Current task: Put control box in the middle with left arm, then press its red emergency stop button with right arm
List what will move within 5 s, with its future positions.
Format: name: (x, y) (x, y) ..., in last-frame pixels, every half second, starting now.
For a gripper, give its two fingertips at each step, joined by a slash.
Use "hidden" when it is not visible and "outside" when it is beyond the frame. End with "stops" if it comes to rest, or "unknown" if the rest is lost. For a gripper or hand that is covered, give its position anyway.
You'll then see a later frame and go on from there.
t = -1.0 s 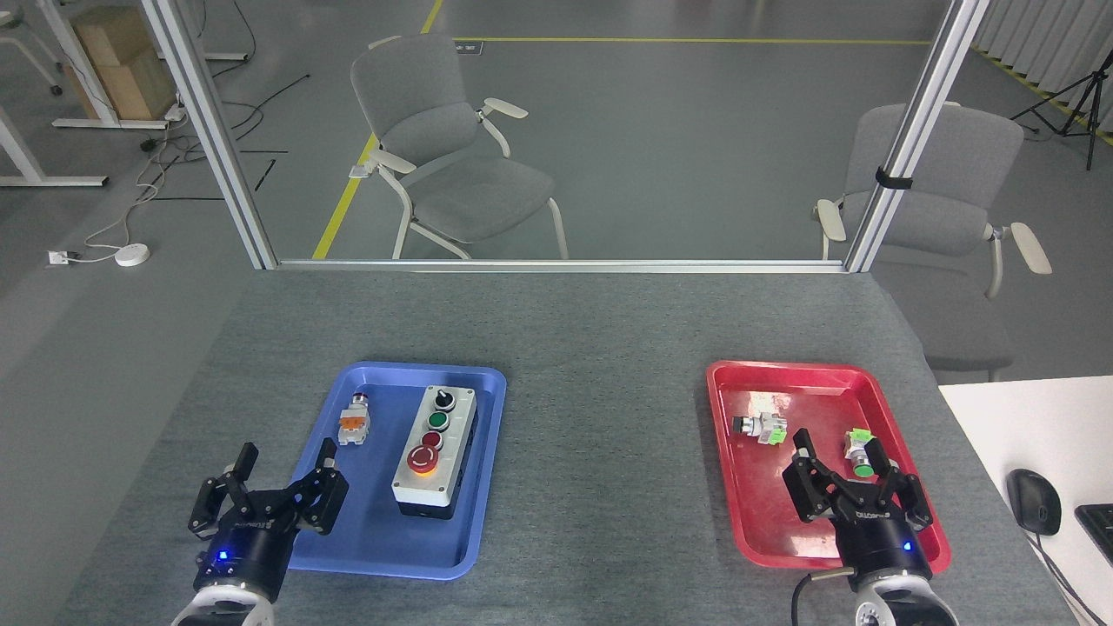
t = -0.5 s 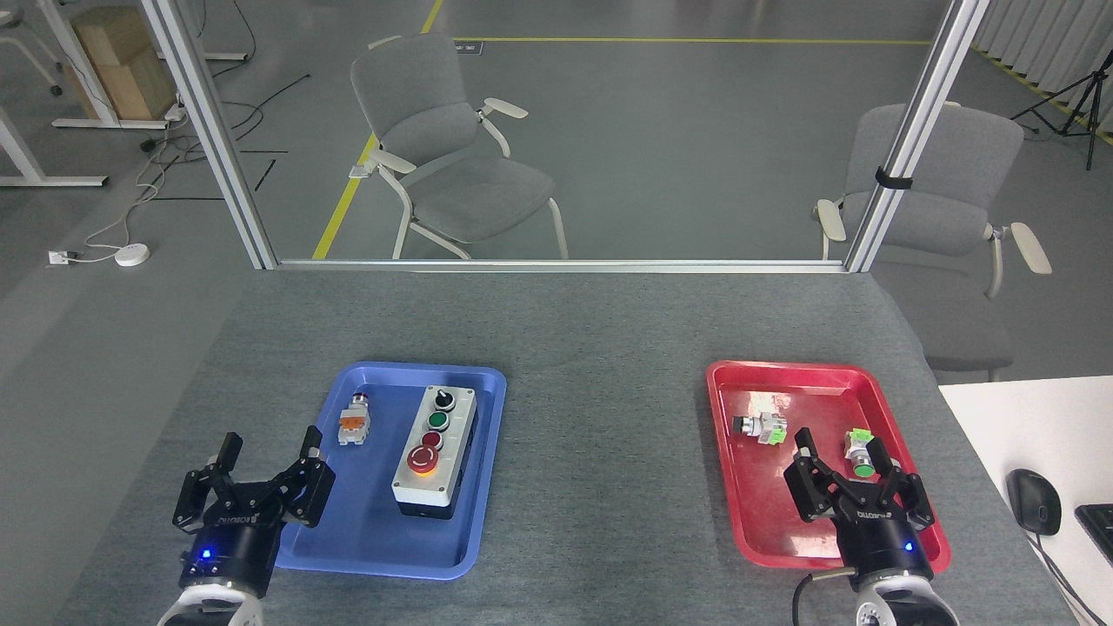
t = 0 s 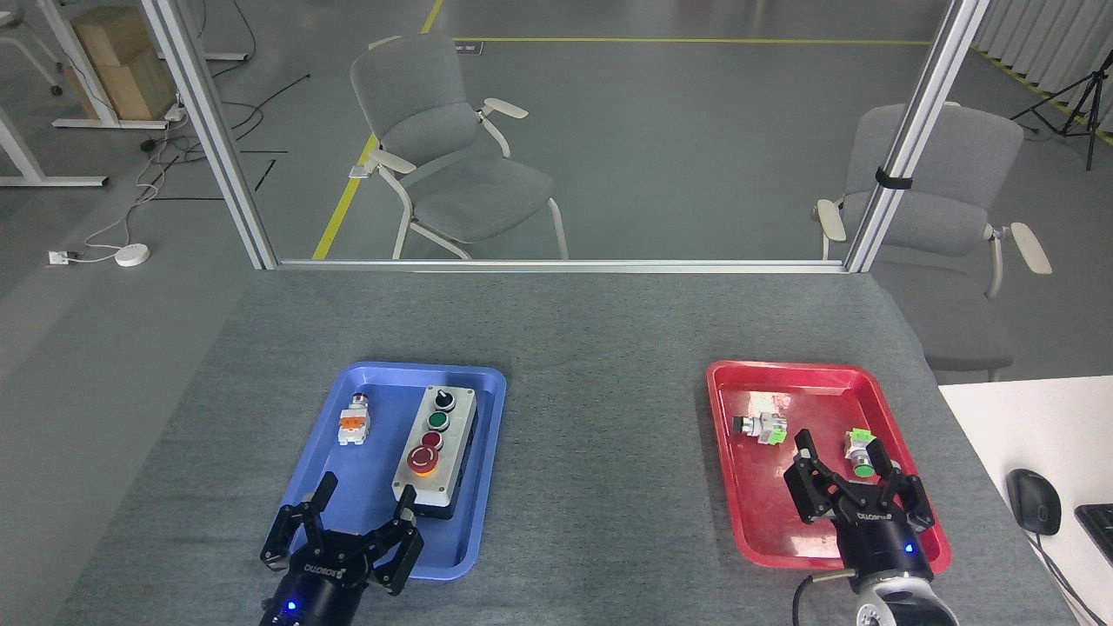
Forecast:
grey control box with buttons: (435, 450) (435, 450) (435, 447) (435, 445) (437, 444) (445, 437) (435, 362) (582, 421) (639, 466) (633, 472) (622, 467)
robot's left gripper: (337, 473)/(408, 484) (404, 482)/(470, 493) (400, 487)/(464, 496) (380, 472)/(444, 478) (397, 465)/(458, 469) (434, 449)/(448, 450) (430, 379)/(430, 379) (573, 437)/(573, 437) (646, 485)/(646, 485) (626, 482)/(626, 482) (615, 481)/(615, 481)
robot's right gripper: (868, 438)/(801, 431) (869, 437)/(802, 431) (869, 437)/(803, 430) (869, 435)/(803, 428) (868, 434)/(802, 427) (870, 435)/(804, 428) (871, 439)/(805, 432) (876, 438)/(809, 431) (876, 437)/(810, 431) (889, 438)/(824, 427) (898, 436)/(835, 422)

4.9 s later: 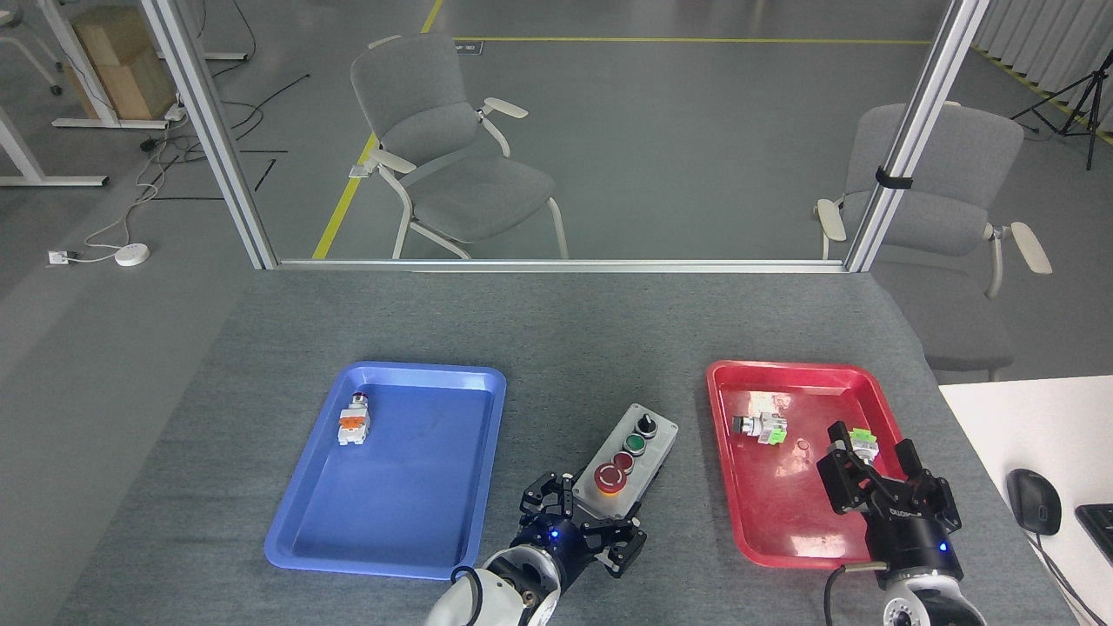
grey control box with buttons: (624, 468) (614, 464) (597, 461) (591, 463) stops
robot's left gripper: (617, 481)/(617, 481) (585, 469)/(625, 490) (558, 463)/(616, 490) (469, 495)/(529, 526) (289, 407)/(359, 413) (227, 368)/(294, 356) (236, 383)/(301, 370) (257, 386)/(323, 377) (299, 436)/(363, 431) (322, 444)/(384, 438) (322, 444)/(385, 438)
robot's right gripper: (898, 436)/(836, 422) (879, 428)/(834, 424) (861, 427)/(841, 425) (805, 394)/(805, 394) (639, 361)/(639, 361) (567, 417)/(567, 417) (565, 439)/(565, 439) (564, 451)/(564, 451) (640, 386)/(584, 395) (815, 378)/(761, 374) (815, 438)/(754, 426)

